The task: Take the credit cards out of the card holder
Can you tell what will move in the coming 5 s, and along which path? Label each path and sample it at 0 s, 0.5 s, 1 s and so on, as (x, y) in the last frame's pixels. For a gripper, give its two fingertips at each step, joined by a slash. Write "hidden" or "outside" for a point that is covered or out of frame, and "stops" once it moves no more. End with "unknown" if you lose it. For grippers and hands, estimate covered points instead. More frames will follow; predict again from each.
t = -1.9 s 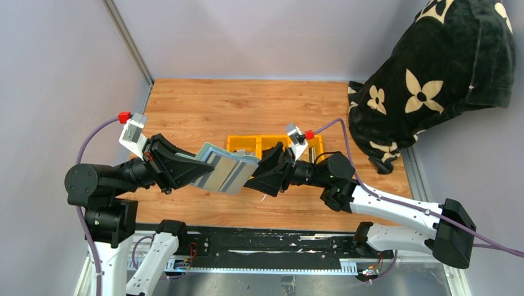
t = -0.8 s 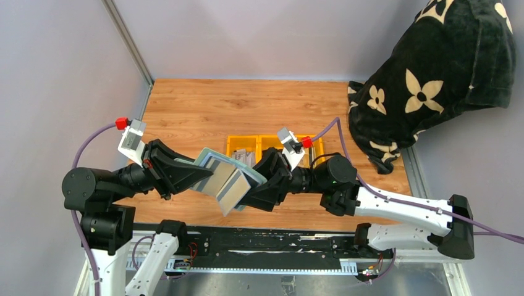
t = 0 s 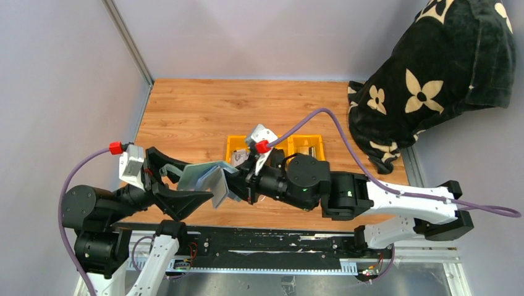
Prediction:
pale green card holder: (208, 181) (189, 187) (196, 182) (206, 190) (215, 197) (221, 200) (223, 194) (223, 181) (220, 173) (220, 177) (218, 179)
first black credit card: hidden hidden hidden hidden hidden (214, 204) (214, 197) (214, 185) (213, 177) (214, 181) (213, 184)
second black credit card: hidden hidden hidden hidden hidden (241, 205) (240, 198) (238, 183) (235, 174) (238, 179) (236, 181)
robot's left gripper: (205, 166)/(213, 191) (200, 170)/(213, 195) (198, 177)/(203, 183) (213, 193)/(214, 204) (215, 195)/(216, 206) (215, 198)/(215, 204) (217, 196)/(217, 197) (215, 176)/(216, 176) (217, 175)/(217, 176) (218, 179)/(218, 179) (217, 182)/(217, 183)
robot's right gripper: (218, 178)/(220, 176) (214, 171)/(216, 169) (218, 184)/(220, 181) (232, 206)/(233, 203) (230, 205)/(230, 202) (228, 204)/(228, 202) (234, 197)/(234, 186) (268, 171)/(270, 156) (230, 189)/(231, 180) (228, 189)/(227, 181) (223, 185)/(223, 183)

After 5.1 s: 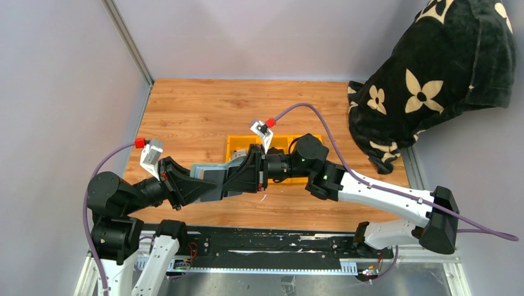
pale green card holder: (218, 180) (217, 180) (220, 184) (220, 186) stops
first black credit card: (213, 185) (212, 185) (215, 188) (215, 189) stops
second black credit card: (235, 182) (234, 182) (239, 186) (239, 187) (239, 189) (240, 190) stops
robot's left gripper: (217, 182)/(217, 184) (217, 181)/(218, 186) (219, 185)/(219, 186) (218, 186)/(218, 188) (218, 186)/(218, 188) (218, 189)/(218, 191) (218, 190)/(218, 191) (218, 187)/(218, 189) (218, 186)/(218, 189) (219, 191)/(219, 194) (220, 192)/(220, 193)
robot's right gripper: (222, 185)/(222, 183) (220, 182)/(220, 182) (228, 187)/(228, 187) (230, 189)/(228, 185) (224, 186)/(224, 186) (228, 188)/(228, 188) (234, 190)/(234, 190) (232, 195)/(228, 188) (224, 191)/(224, 191) (223, 194)/(223, 194) (227, 195)/(227, 195)

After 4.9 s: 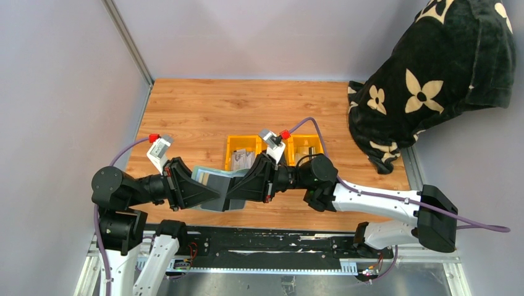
first black credit card: (215, 193) (215, 192) (215, 191) (211, 194) (214, 196) (216, 197) (216, 197) (215, 198) (219, 199) (222, 200) (225, 200)
robot's right gripper: (226, 195)/(226, 195) (230, 195)/(230, 195) (226, 203)/(223, 195) (218, 198)/(218, 198) (224, 202)/(224, 202) (231, 202)/(231, 202) (231, 209)/(227, 201) (223, 203)/(223, 202) (227, 203)/(227, 203) (233, 203)/(233, 203) (234, 206)/(230, 200)

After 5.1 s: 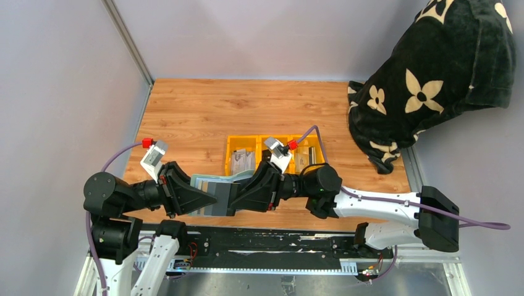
pale green card holder: (220, 194) (221, 191) (220, 189) (218, 187) (216, 187) (211, 173) (210, 168) (212, 171) (214, 182) (220, 211) (215, 206)
first black credit card: (225, 200) (255, 179) (272, 165) (273, 159) (273, 162) (273, 162) (273, 162) (273, 162) hidden hidden (273, 162)
second black credit card: (242, 194) (240, 191) (238, 188) (235, 186) (235, 186) (232, 169) (231, 164) (232, 167) (226, 177) (222, 203) (217, 197)
robot's left gripper: (218, 196)/(218, 198) (217, 197)/(217, 198) (215, 188)/(215, 189) (214, 188)/(214, 190) (212, 189)/(213, 191) (209, 176)/(210, 178) (207, 170)/(207, 171) (206, 169)/(210, 185) (201, 173)/(212, 205) (218, 189)/(220, 209) (219, 197)/(219, 199)
robot's right gripper: (230, 203)/(229, 200) (253, 197)/(253, 197) (279, 162)/(279, 162) (273, 155)/(273, 155) (275, 157)/(281, 156) (260, 148)/(270, 139) (242, 186)/(237, 169) (237, 175)/(237, 174) (240, 182)/(240, 182) (236, 201)/(236, 201) (227, 211)/(226, 195)

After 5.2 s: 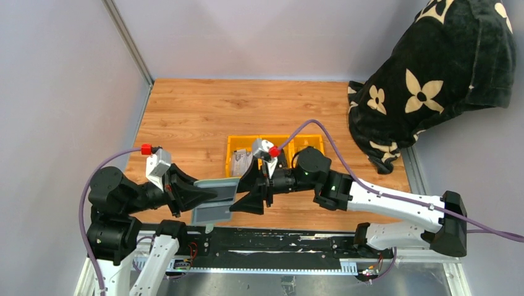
pale green card holder: (215, 202) (218, 202) (231, 206) (234, 210) (226, 201) (223, 196) (232, 210) (231, 206) (229, 199) (227, 191) (226, 193)
second black credit card: (216, 193) (217, 190) (220, 198) (221, 203) (215, 200) (210, 194) (217, 212) (218, 210) (217, 204) (216, 196) (216, 197)
robot's left gripper: (217, 190)/(217, 192) (216, 182)/(218, 194) (221, 198)/(221, 204) (222, 208)/(222, 209) (219, 198)/(219, 200) (221, 200)/(221, 211) (222, 208)/(221, 213) (222, 211)/(222, 212) (222, 193)/(222, 193) stops
robot's right gripper: (229, 208)/(228, 192) (225, 193)/(225, 192) (226, 201)/(226, 200) (225, 206)/(225, 203) (241, 213)/(239, 205) (235, 197)/(234, 196) (242, 205)/(242, 204) (239, 208)/(238, 197) (245, 186)/(245, 175) (229, 200)/(230, 192) (226, 196)/(226, 192)

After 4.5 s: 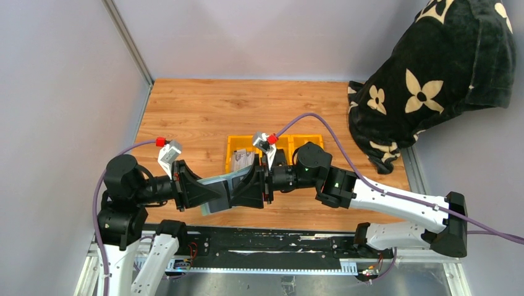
pale green card holder: (227, 191) (226, 192) (225, 195) (226, 197) (225, 197) (224, 197) (224, 197) (224, 195) (224, 188) (215, 173) (202, 168)
second black credit card: (216, 196) (216, 197) (215, 199) (217, 200) (218, 200) (218, 200) (220, 200) (234, 193) (260, 169) (275, 163) (274, 162)
robot's left gripper: (221, 192)/(221, 193) (221, 193)/(221, 193) (220, 193)/(221, 195) (221, 196)/(221, 198) (221, 197)/(220, 199) (221, 195)/(221, 197) (220, 196)/(220, 197) (220, 194)/(220, 196) (220, 189)/(220, 190) (213, 168)/(215, 169) (203, 162)/(204, 163)
robot's right gripper: (229, 201)/(230, 193) (226, 197)/(227, 192) (225, 193)/(225, 193) (229, 194)/(229, 194) (233, 197)/(232, 192) (226, 199)/(226, 195) (232, 194)/(232, 194) (231, 199)/(231, 195) (253, 177)/(253, 177) (282, 162)/(282, 162) (273, 163)/(275, 163)

